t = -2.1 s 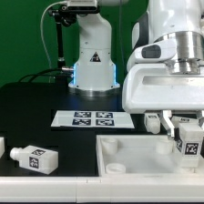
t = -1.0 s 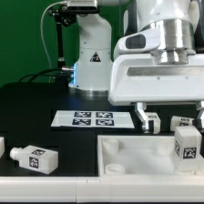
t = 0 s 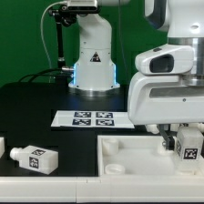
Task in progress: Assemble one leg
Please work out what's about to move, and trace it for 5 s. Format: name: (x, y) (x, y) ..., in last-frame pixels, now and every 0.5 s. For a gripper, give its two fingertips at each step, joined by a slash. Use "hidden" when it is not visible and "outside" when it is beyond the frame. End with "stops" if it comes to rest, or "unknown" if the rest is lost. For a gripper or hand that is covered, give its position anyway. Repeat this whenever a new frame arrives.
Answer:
white table leg with tags: (188, 151) (190, 150) (184, 149) (186, 149) (189, 150) (186, 149) (182, 149) (182, 150) (187, 150) stops
gripper: (174, 149)/outside (182, 148)/(201, 149) (177, 145)/(193, 149) (176, 143)/(186, 148) (164, 141)/(202, 146) (160, 143)/(201, 144) (169, 143)/(192, 144) (173, 143)/(192, 146) (185, 143)/(195, 149) (177, 141)/outside (169, 143)/outside

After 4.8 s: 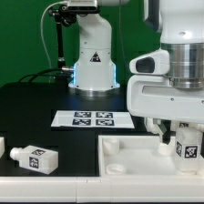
gripper: (171, 143)/outside (171, 145)/outside (182, 144)/(201, 146) (180, 145)/(195, 150) (180, 143)/(197, 152) (173, 143)/outside (169, 153)/outside (180, 151)/(198, 152) (183, 150)/(198, 155) (187, 152)/(197, 159) (174, 147)/outside

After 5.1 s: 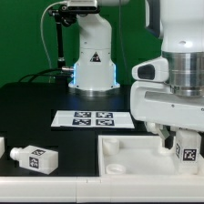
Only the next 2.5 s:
gripper: (173, 148)/outside (165, 149)/outside (177, 149)/(196, 151) (178, 148)/(194, 153) (183, 147)/(191, 154) (188, 146)/(188, 154)

